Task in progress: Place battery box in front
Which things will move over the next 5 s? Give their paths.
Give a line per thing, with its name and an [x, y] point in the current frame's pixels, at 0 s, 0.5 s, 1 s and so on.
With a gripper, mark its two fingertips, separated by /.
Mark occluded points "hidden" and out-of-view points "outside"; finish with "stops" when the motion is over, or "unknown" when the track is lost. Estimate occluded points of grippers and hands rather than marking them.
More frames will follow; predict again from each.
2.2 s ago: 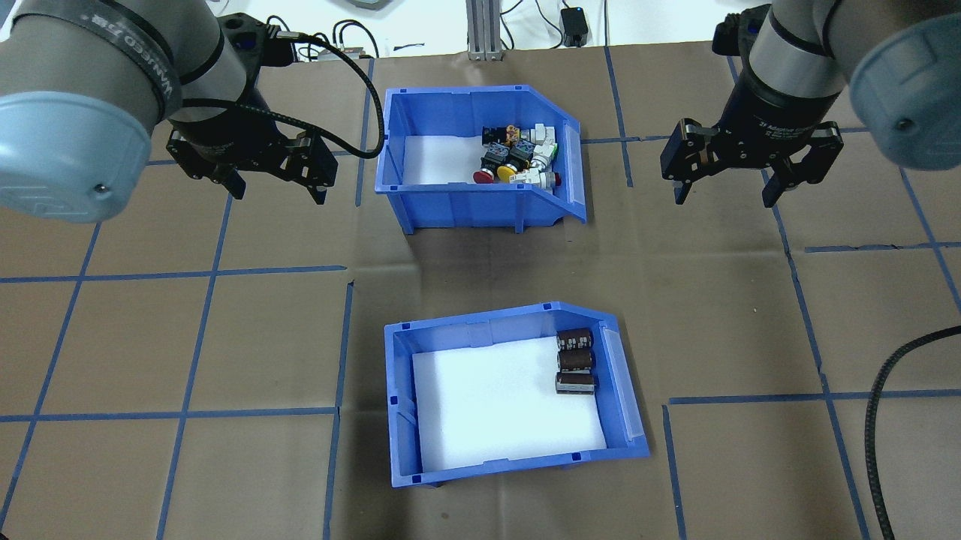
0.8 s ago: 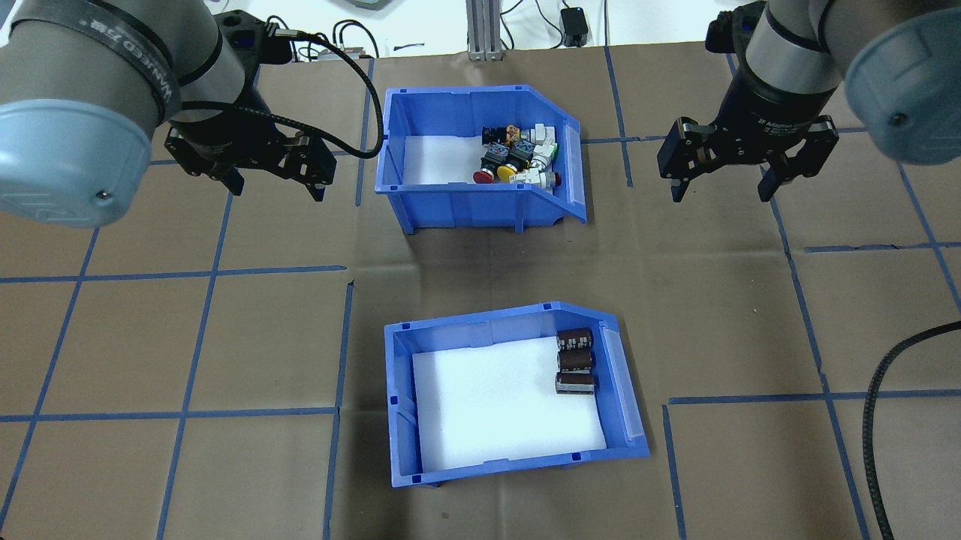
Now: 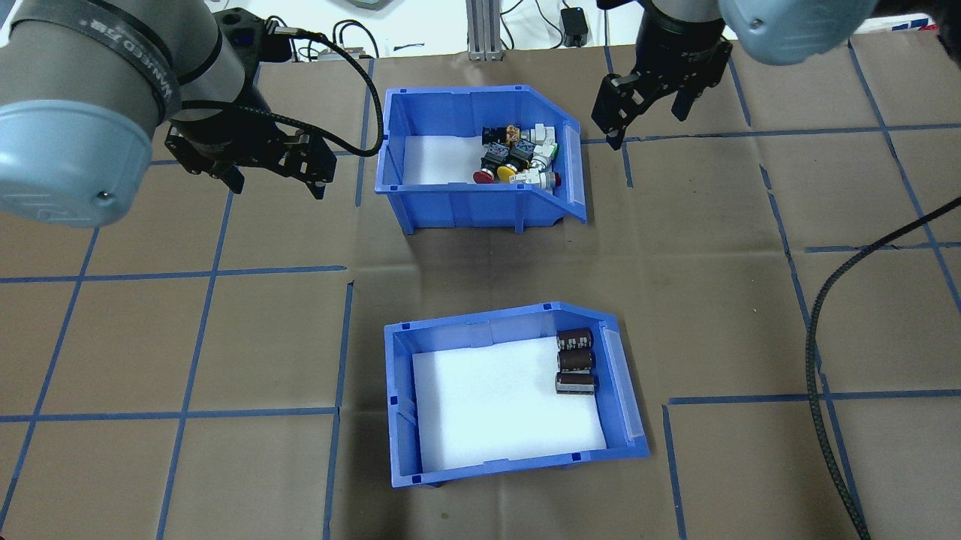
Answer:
blue bin with push buttons: [480, 159] [480, 159] [480, 159] [480, 159] [480, 159] [480, 159] [481, 157] [497, 139] [579, 101] [677, 98] [745, 123]
blue bin with black batteries: [514, 393] [514, 393] [514, 393] [514, 393] [514, 393] [514, 393] [514, 393] [514, 393] [514, 391] [513, 381] [506, 365]
robot's left gripper: [244, 186]/[318, 192] [239, 194]/[315, 200] [258, 286]/[334, 267] [322, 396]/[377, 338] [427, 486]/[440, 406] [486, 512]/[479, 432] [503, 486]/[491, 411] [500, 496]/[489, 423] [497, 488]/[491, 446] [507, 452]/[507, 452] [513, 440]/[513, 440]
robot's right gripper: [615, 145]/[677, 119] [545, 134]/[587, 94] [492, 156]/[518, 109] [450, 190]/[466, 141] [445, 215]/[456, 168] [453, 214]/[458, 190] [456, 194]/[456, 194] [474, 168]/[474, 168] [556, 130]/[556, 130] [669, 127]/[669, 127] [742, 156]/[742, 156]

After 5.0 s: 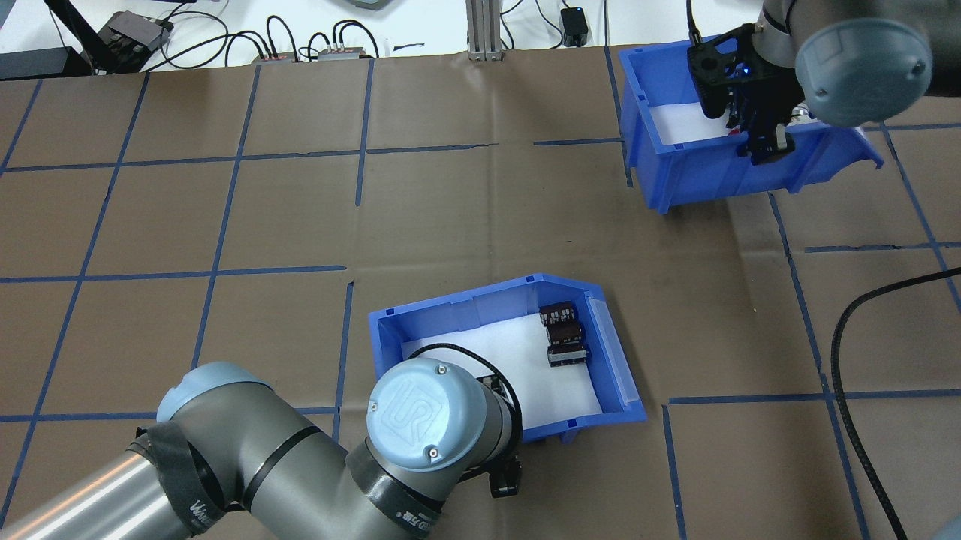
blue bin with push buttons: [745, 123] [747, 164] [745, 198] [745, 208] [743, 217] [740, 241] [738, 275] [719, 299] [681, 315] [642, 330] [593, 335]
blue bin with black batteries: [506, 365] [463, 304] [418, 228] [457, 165] [497, 153] [511, 151] [509, 157] [504, 164] stops
robot's left gripper: [513, 440]/[513, 440] [469, 393]/[469, 393] [415, 297]/[415, 297] [449, 212]/[449, 212] [491, 200]/[491, 200] [506, 202]/[506, 194] [503, 221]/[504, 172] [483, 223]/[492, 172] [392, 213]/[434, 172] [297, 177]/[366, 157] [250, 160]/[323, 160]
robot's right gripper: [742, 156]/[742, 156] [749, 215]/[749, 215] [763, 248]/[763, 248] [761, 259]/[761, 259] [756, 266]/[756, 266] [753, 295]/[753, 295] [754, 330]/[754, 330] [729, 359]/[729, 359] [675, 378]/[675, 378] [633, 398]/[633, 398] [575, 399]/[575, 399]

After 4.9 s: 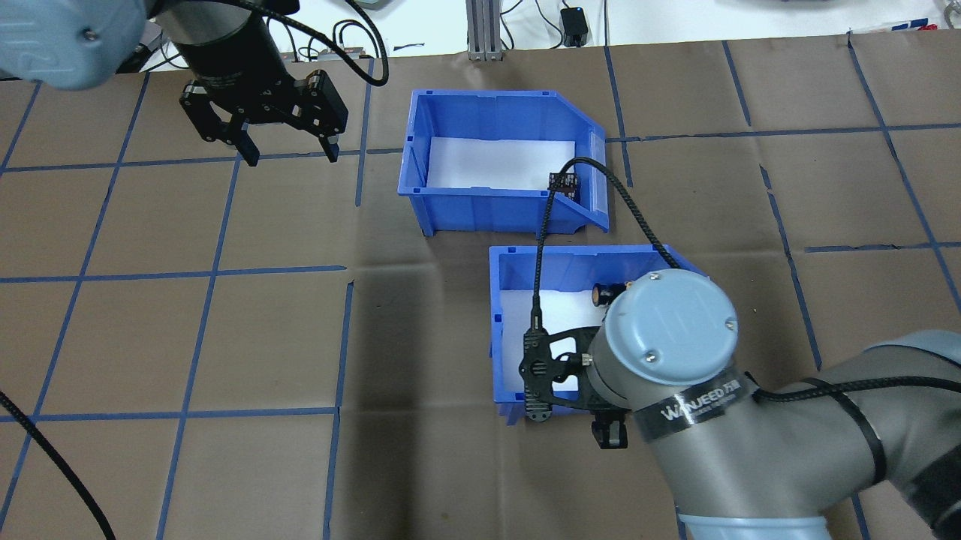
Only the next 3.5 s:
blue bin with push buttons: [607, 333] [558, 341] [547, 355] stops
robot's left gripper: [258, 160]/[331, 157] [242, 164]/[316, 167] [221, 175]/[297, 182] [219, 193]/[296, 199] [223, 187]/[300, 193] [225, 181]/[301, 187] stops
robot's right gripper: [592, 400]/[592, 400] [540, 409]/[540, 409] [529, 453]/[526, 391] [528, 458]/[526, 386] [529, 447]/[528, 371] [579, 355]/[594, 283] [629, 246]/[684, 199] [637, 184]/[712, 170]

